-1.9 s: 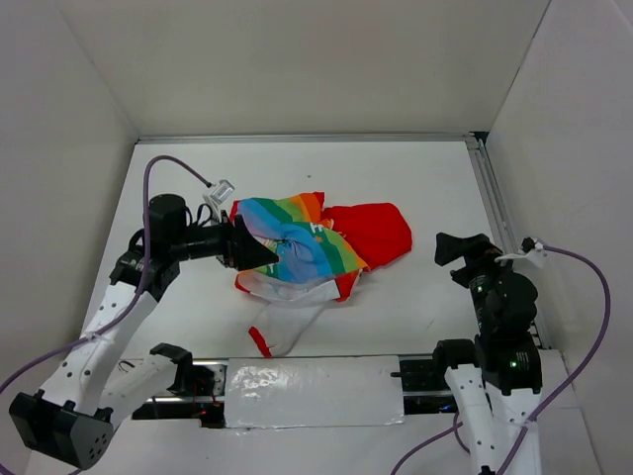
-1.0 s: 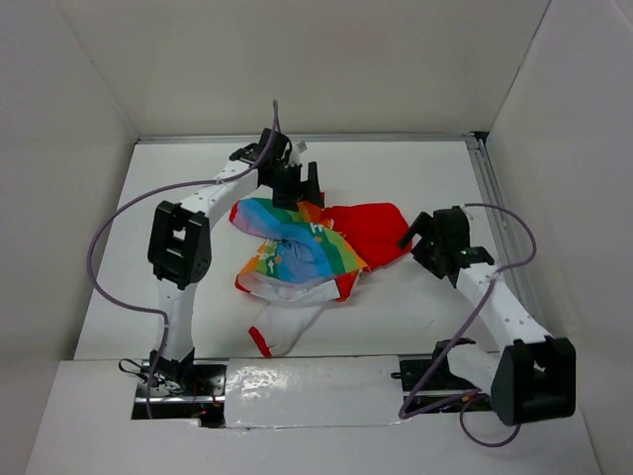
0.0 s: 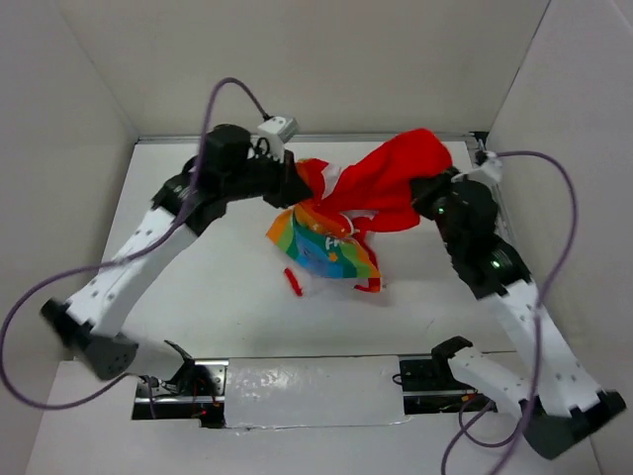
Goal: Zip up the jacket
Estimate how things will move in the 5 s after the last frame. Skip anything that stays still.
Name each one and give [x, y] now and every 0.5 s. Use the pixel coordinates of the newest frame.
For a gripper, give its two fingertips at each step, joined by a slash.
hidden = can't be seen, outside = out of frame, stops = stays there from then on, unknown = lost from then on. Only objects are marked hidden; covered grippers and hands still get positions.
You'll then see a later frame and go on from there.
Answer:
rainbow and white jacket with red hood: [355, 213] [373, 216] [347, 235] [334, 246] [334, 246] [337, 243] [339, 234] [334, 234] [329, 236] stops
robot's left gripper: [312, 190]/[312, 190] [272, 202]/[272, 202] [283, 207]/[292, 204] [267, 212]/[291, 201] [269, 283]/[293, 277] [282, 277]/[304, 270] [282, 266]/[304, 260] [263, 274]/[287, 264] [251, 277]/[274, 263] [261, 285]/[285, 273] [258, 279]/[281, 266]
robot's right gripper: [414, 180]/[414, 180] [485, 136]/[485, 136] [374, 138]/[375, 138] [355, 194]/[384, 206] [392, 262]/[418, 281] [398, 270]/[411, 278] [418, 241]/[418, 241] [348, 252]/[351, 252] [316, 273]/[349, 274] [369, 268]/[380, 271] [323, 296]/[323, 296]

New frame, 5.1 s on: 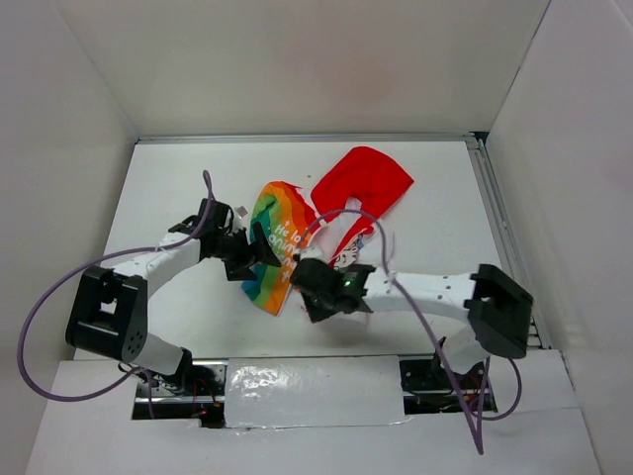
rainbow and white jacket with red hood: [325, 234] [327, 234] [329, 226] [337, 205] stops
robot's left gripper: [257, 277]/[279, 264] [261, 280]/[284, 268] [268, 294]/[291, 283] [288, 293]/[312, 288] [271, 268]/[299, 265] [261, 279]/[288, 274] [260, 283]/[287, 278] [257, 278]/[283, 273] [258, 281]/[284, 275] [260, 279]/[288, 273] [268, 269]/[295, 268]
robot's right gripper: [312, 313]/[312, 313] [312, 313]/[343, 308] [324, 283]/[351, 290] [350, 248]/[381, 253] [345, 264]/[377, 264] [341, 276]/[367, 274] [338, 272]/[359, 271] [338, 270]/[349, 270] [330, 275]/[344, 275] [339, 276]/[339, 276] [346, 265]/[346, 265]

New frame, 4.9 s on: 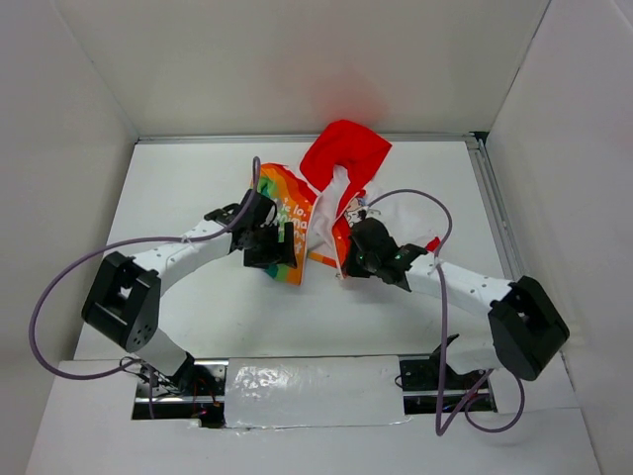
rainbow and white jacket with red hood: [337, 205] [337, 205] [337, 205] [339, 206] [341, 208] [343, 216] [343, 226] [340, 235] [341, 238] stops
robot's left gripper: [268, 267]/[295, 265] [277, 278]/[303, 279] [282, 278]/[300, 278] [290, 277]/[308, 276] [305, 277]/[305, 277] [313, 269]/[313, 269] [319, 255]/[319, 255] [323, 260]/[323, 260] [319, 273]/[319, 273] [297, 325]/[308, 326] [289, 321]/[316, 321]
robot's right gripper: [344, 267]/[344, 267] [351, 267]/[351, 267] [353, 269]/[353, 269] [358, 274]/[358, 274] [361, 276]/[361, 276] [355, 273]/[355, 273] [352, 254]/[352, 254] [347, 270]/[347, 270] [357, 261]/[357, 261] [360, 276]/[360, 276] [360, 276]/[360, 276]

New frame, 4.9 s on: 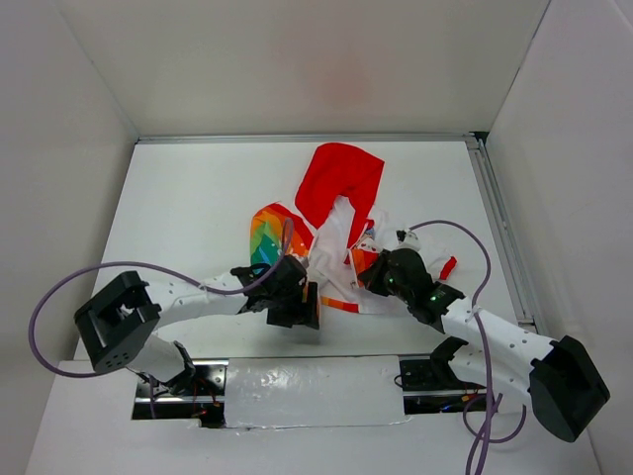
rainbow and white jacket with red hood: [341, 240] [341, 240] [341, 240] [341, 240] [341, 240] [341, 240] [341, 240] [339, 245] [332, 254] [323, 253] [323, 253]
robot's left gripper: [292, 325]/[318, 325] [290, 318]/[314, 318] [298, 312]/[322, 311] [308, 311]/[331, 308] [308, 311]/[329, 303] [312, 311]/[326, 307] [323, 307]/[323, 307] [315, 299]/[315, 299] [319, 277]/[319, 277] [314, 244]/[314, 244] [324, 251]/[324, 251]
robot's right gripper: [360, 276]/[360, 276] [360, 275]/[360, 275] [360, 277]/[360, 277] [359, 276]/[359, 276] [359, 278]/[359, 278] [363, 280]/[363, 280] [366, 281]/[366, 281] [381, 267]/[381, 267] [350, 259]/[350, 259] [341, 258]/[341, 258] [340, 254]/[340, 254]

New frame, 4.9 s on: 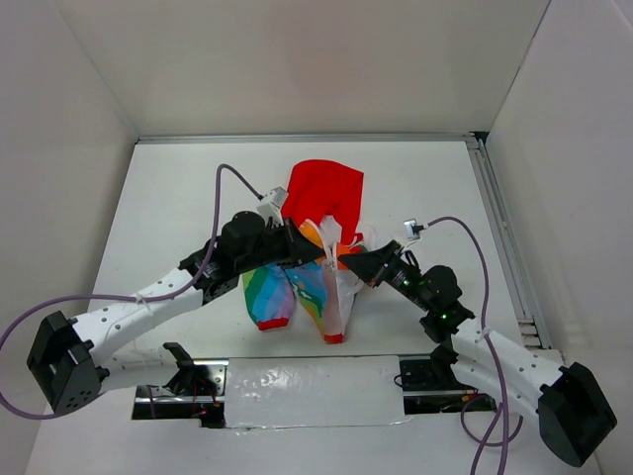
robot's left gripper: [324, 251]/[324, 251] [327, 251]/[327, 251] [325, 252]/[325, 252] [325, 253]/[325, 253] [326, 255]/[326, 255] [325, 253]/[325, 253] [325, 253]/[325, 253] [325, 252]/[325, 252] [325, 255]/[325, 255] [331, 262]/[331, 262] [330, 267]/[330, 267]

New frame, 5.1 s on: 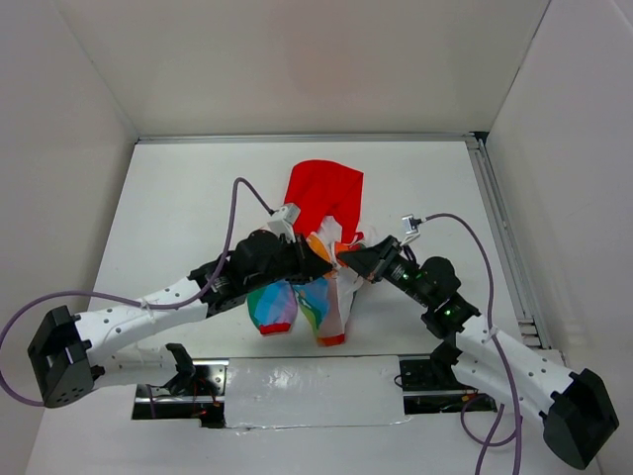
robot's left gripper: [332, 266]/[332, 266] [336, 275]/[336, 275] [329, 269]/[329, 269] [320, 263]/[320, 263] [318, 267]/[318, 267] [317, 265]/[317, 265] [317, 267]/[317, 267] [317, 268]/[317, 268] [316, 269]/[316, 269] [316, 270]/[316, 270] [314, 279]/[314, 279]
robot's right gripper: [338, 253]/[338, 253] [339, 254]/[339, 254] [336, 255]/[344, 257] [329, 266]/[357, 260] [321, 300]/[345, 282] [317, 295]/[335, 288] [313, 280]/[332, 277] [316, 278]/[328, 274] [318, 277]/[319, 277] [318, 275]/[318, 275] [318, 280]/[318, 280]

